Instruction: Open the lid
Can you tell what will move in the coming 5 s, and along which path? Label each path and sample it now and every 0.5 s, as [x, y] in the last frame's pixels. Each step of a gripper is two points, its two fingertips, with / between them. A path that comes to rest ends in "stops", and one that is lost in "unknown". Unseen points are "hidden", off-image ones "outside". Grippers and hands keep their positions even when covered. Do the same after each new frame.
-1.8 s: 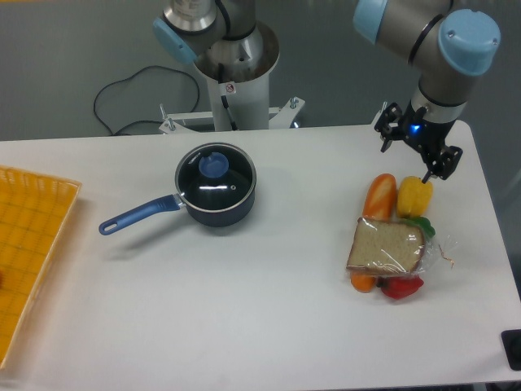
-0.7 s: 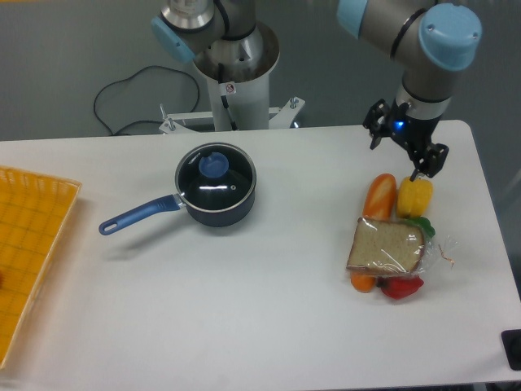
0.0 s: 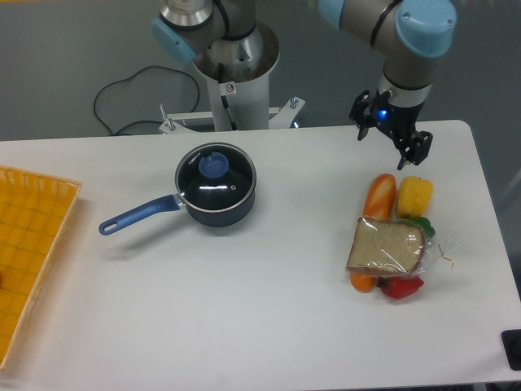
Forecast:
gripper: [401, 165]/[364, 138] [387, 158]/[347, 137] [354, 155]/[315, 135] [316, 146]/[278, 127] [294, 139]/[256, 122] [270, 145]/[234, 129] [252, 153]/[216, 136] [235, 160]/[200, 142] [235, 167]/[201, 149] [236, 171]/[202, 153] [235, 173]/[201, 155]

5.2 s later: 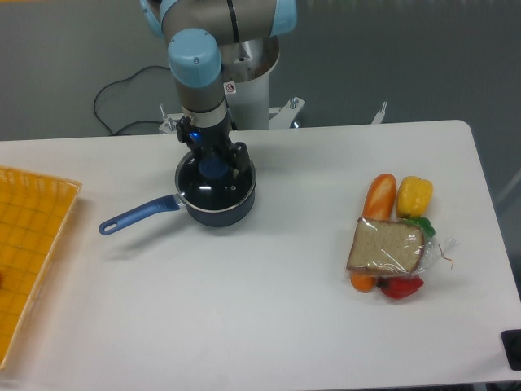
glass lid with blue knob: [216, 177] [216, 177] [216, 177] [216, 177] [216, 177] [214, 175] [214, 175] [216, 178] [222, 182] [237, 191] [241, 204]
gripper: [235, 174]/[200, 157] [231, 175]/[196, 158] [231, 176]/[197, 158] [230, 175]/[197, 158] [228, 175]/[198, 160] [225, 175]/[202, 162] [223, 174]/[204, 164] [224, 176]/[207, 167] [230, 178]/[213, 170] [247, 189]/[230, 179] [253, 207]/[236, 197]

